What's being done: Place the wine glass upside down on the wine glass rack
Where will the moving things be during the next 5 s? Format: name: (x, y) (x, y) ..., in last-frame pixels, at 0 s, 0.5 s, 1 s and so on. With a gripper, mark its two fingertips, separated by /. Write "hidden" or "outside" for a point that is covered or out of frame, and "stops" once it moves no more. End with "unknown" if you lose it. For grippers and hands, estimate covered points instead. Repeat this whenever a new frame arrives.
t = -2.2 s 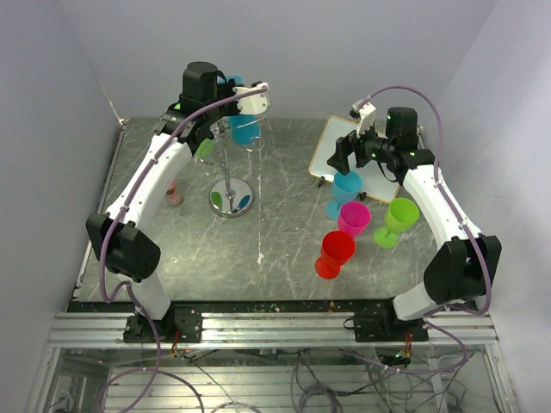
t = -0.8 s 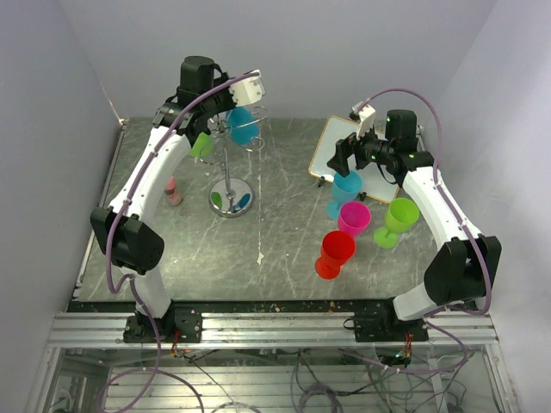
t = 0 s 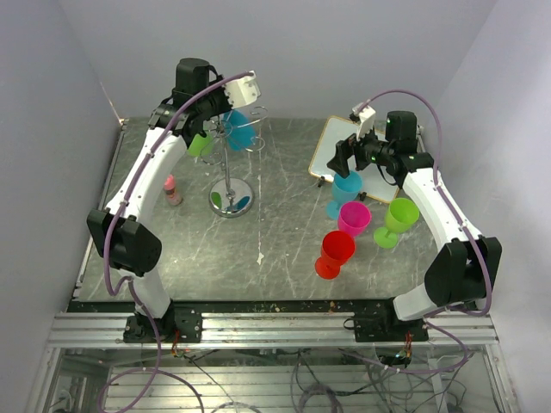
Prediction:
light blue wine glass: (343, 193) (343, 193) (343, 193) (343, 193) (343, 193) (343, 193) (343, 193) (343, 190) (337, 161) (330, 126) (319, 90)
robot's left gripper: (219, 94)/(220, 95) (219, 96)/(220, 99) (216, 99)/(219, 105) (212, 98)/(217, 109) (195, 83)/(207, 105) (155, 65)/(188, 93) (165, 78)/(197, 106) (173, 83)/(203, 112) (173, 83)/(204, 110) (194, 78)/(225, 102) (229, 80)/(255, 96)
robot's right gripper: (328, 164)/(348, 148) (328, 164)/(348, 147) (328, 164)/(348, 147) (328, 164)/(348, 148) (333, 164)/(353, 146) (353, 174)/(374, 159) (355, 181)/(367, 173) (354, 182)/(356, 180) (342, 158)/(342, 158) (354, 111)/(355, 111) (343, 75)/(344, 74)

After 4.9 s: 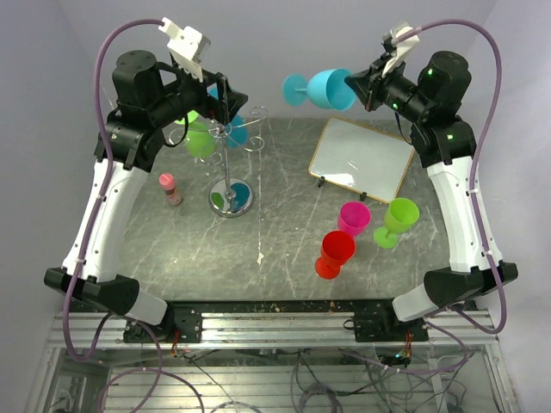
light blue wine glass: (322, 89) (308, 90) (306, 94) (305, 97) (302, 100) (284, 88) (248, 98) (220, 134) (193, 168) (193, 164) (198, 157)
robot's left gripper: (220, 79)/(248, 97) (245, 84)/(262, 90) (259, 94)/(268, 97) (264, 101)/(267, 101) (264, 101)/(264, 101) (241, 79)/(241, 79) (207, 73)/(207, 73) (174, 133)/(174, 133) (169, 143)/(169, 143) (177, 131)/(177, 131) (187, 127)/(187, 127)
robot's right gripper: (347, 78)/(348, 77) (334, 79)/(335, 78) (331, 79)/(331, 79) (330, 80)/(330, 79) (323, 91)/(334, 80) (330, 99)/(354, 77) (336, 104)/(361, 81) (337, 109)/(362, 87) stops

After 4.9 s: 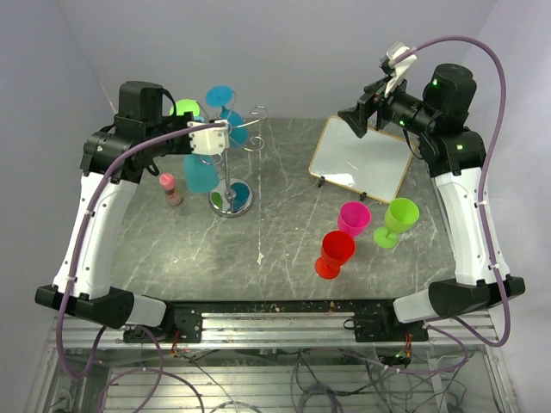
light blue wine glass: (199, 159) (195, 152) (189, 152) (185, 156) (185, 161) (189, 165) (189, 166) (187, 161) stops
robot's left gripper: (186, 128)/(186, 128) (182, 123)/(182, 123) (174, 122)/(174, 122) (171, 126)/(171, 126) (174, 131)/(174, 131) (181, 136)/(181, 136) (183, 140)/(184, 144) (184, 142)/(185, 151) (184, 142)/(184, 160) (178, 120)/(187, 158) (169, 105)/(189, 141)
robot's right gripper: (339, 111)/(363, 89) (339, 113)/(362, 90) (338, 113)/(362, 91) (339, 113)/(362, 91) (338, 114)/(362, 92) (338, 117)/(362, 95) (339, 119)/(363, 96) (339, 120)/(363, 97) (342, 120)/(366, 97) (352, 146)/(377, 122) (359, 201)/(379, 179)

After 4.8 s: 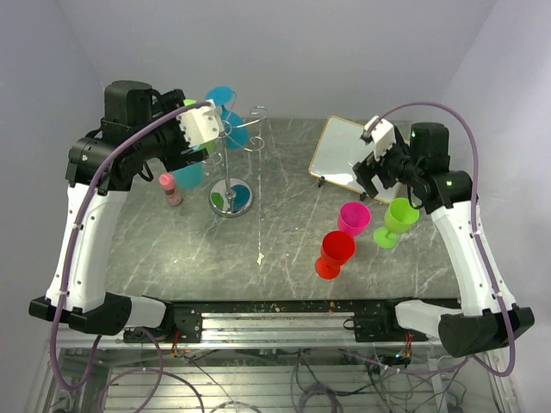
pink wine glass: (351, 224) (351, 224) (351, 223) (350, 206) (340, 167) (328, 125) (315, 93) (306, 90) (304, 90) (305, 93) (300, 98)
robot's left gripper: (174, 111)/(190, 148) (166, 102)/(186, 139) (170, 101)/(189, 138) (171, 101)/(191, 137) (164, 105)/(192, 141) (176, 85)/(209, 112) (200, 69)/(230, 83) (243, 81)/(262, 87) (256, 90)/(266, 92) (267, 97)/(267, 97) (260, 95)/(260, 95)
robot's right gripper: (358, 180)/(381, 157) (358, 209)/(373, 192) (360, 211)/(361, 210) (361, 199)/(361, 198) (352, 146)/(353, 145) (350, 101)/(351, 100) (340, 83)/(341, 82) (328, 79)/(329, 79) (328, 79)/(329, 79) (327, 82)/(328, 81) (324, 89)/(331, 80)

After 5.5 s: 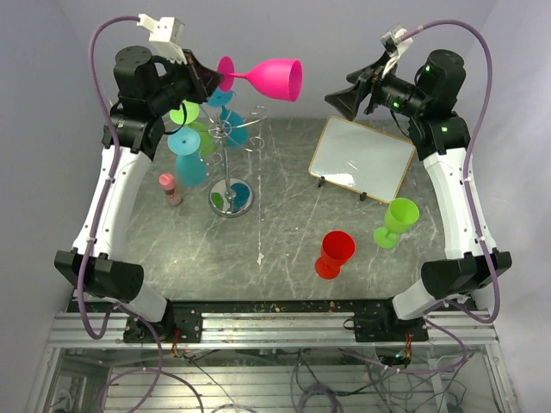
pink wine glass: (264, 78) (247, 65) (257, 69) (267, 75) (271, 91) (267, 105) (264, 111) (262, 118) (259, 125) (258, 131) (260, 136)
robot's left gripper: (224, 76)/(224, 76) (203, 58)/(203, 58) (216, 49)/(216, 49) (241, 55)/(241, 55) (254, 70)/(254, 70) (254, 83)/(254, 83) (250, 91)/(250, 91) (248, 96)/(248, 96) (249, 102)/(249, 102) (247, 107)/(247, 107) (253, 113)/(253, 113)
robot's right gripper: (326, 96)/(346, 77) (329, 137)/(352, 118) (327, 166)/(346, 144) (327, 165)/(345, 142) (327, 167)/(345, 144) stops

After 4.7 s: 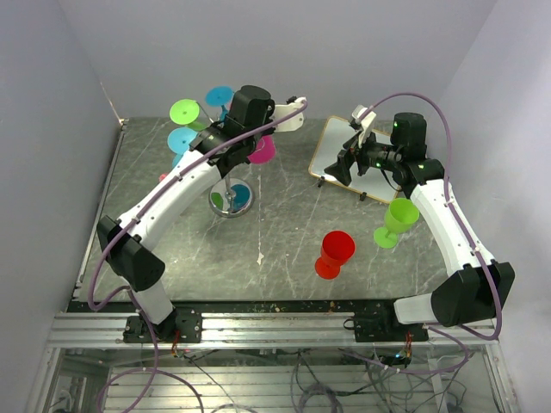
robot's left gripper: (248, 110)/(248, 110) (256, 112)/(256, 112) (261, 107)/(261, 107) (263, 105)/(263, 105) (257, 104)/(257, 104) (257, 109)/(257, 109) (255, 112)/(256, 115) (252, 111)/(255, 118) (250, 114)/(256, 126) (235, 109)/(248, 132) (213, 126)/(232, 160)
robot's right gripper: (325, 169)/(342, 146) (325, 170)/(342, 146) (325, 170)/(342, 146) (325, 170)/(342, 146) (325, 170)/(341, 147) (325, 170)/(341, 147) (325, 170)/(342, 146) (327, 170)/(345, 146) (331, 172)/(349, 147) (340, 194)/(352, 165) (345, 232)/(349, 206)

